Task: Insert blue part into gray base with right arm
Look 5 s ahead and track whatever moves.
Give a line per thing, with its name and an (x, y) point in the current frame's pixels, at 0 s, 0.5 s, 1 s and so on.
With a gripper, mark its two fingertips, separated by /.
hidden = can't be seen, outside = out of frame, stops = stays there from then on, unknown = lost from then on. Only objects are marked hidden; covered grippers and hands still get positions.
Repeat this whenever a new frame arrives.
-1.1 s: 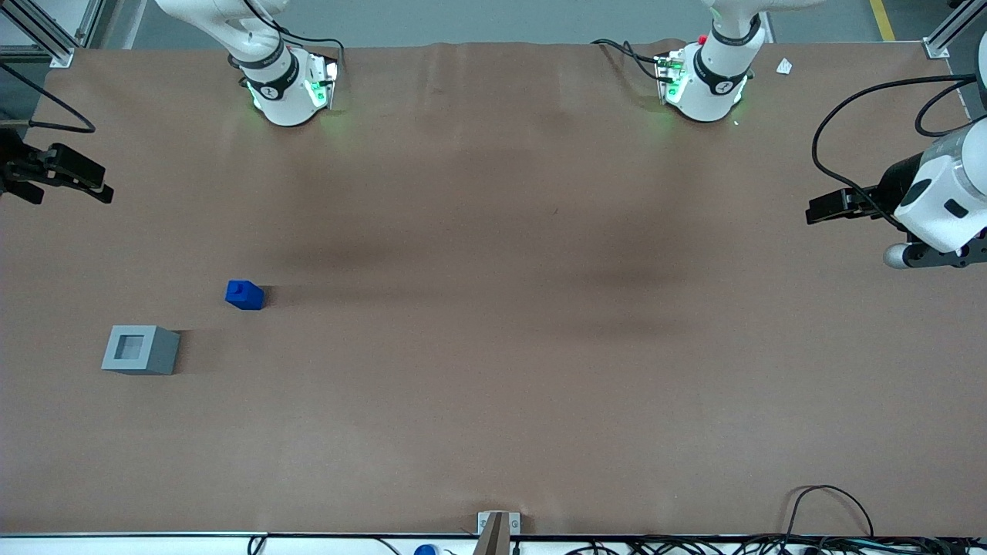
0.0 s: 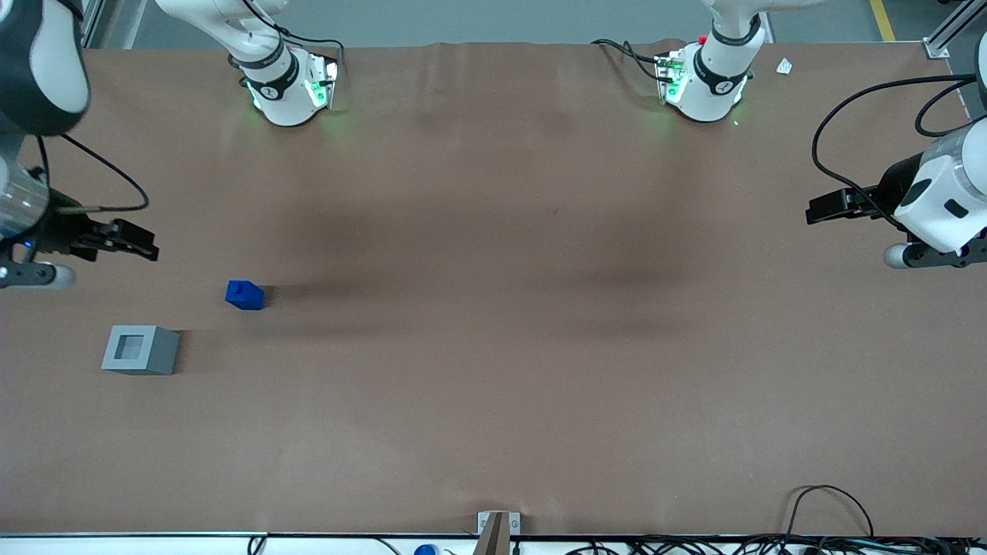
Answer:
blue part: (244, 294) (244, 294) (244, 294) (244, 294) (244, 294) (231, 296) (181, 308) (120, 327) (106, 339) (111, 345) (116, 342)
gripper: (96, 254)/(152, 253) (155, 282)/(203, 282) (192, 293)/(235, 293) (212, 298)/(249, 297) (223, 296)/(252, 296) (225, 298)/(247, 298) (159, 308)/(183, 310) (94, 326)/(119, 329) (84, 342)/(109, 345) (89, 346)/(114, 349) (93, 343)/(117, 345)

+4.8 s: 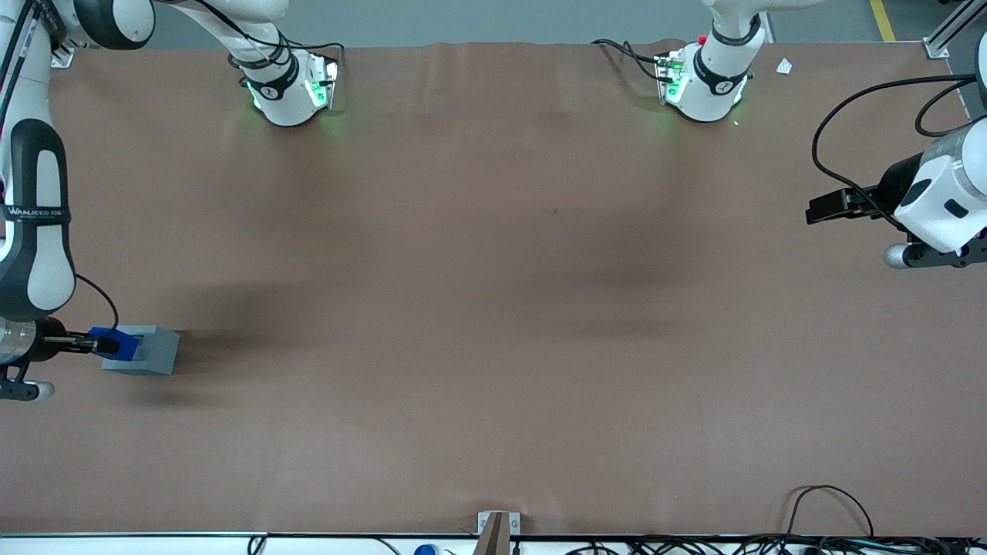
gripper: (92, 345)/(116, 348) (95, 342)/(119, 343) (97, 342)/(121, 343) (97, 346)/(121, 347) (97, 348)/(121, 349) (101, 343)/(125, 344) (99, 343)/(126, 343) (76, 349)/(122, 349) (66, 306)/(122, 304) (74, 231)/(139, 227) (46, 171)/(113, 165)

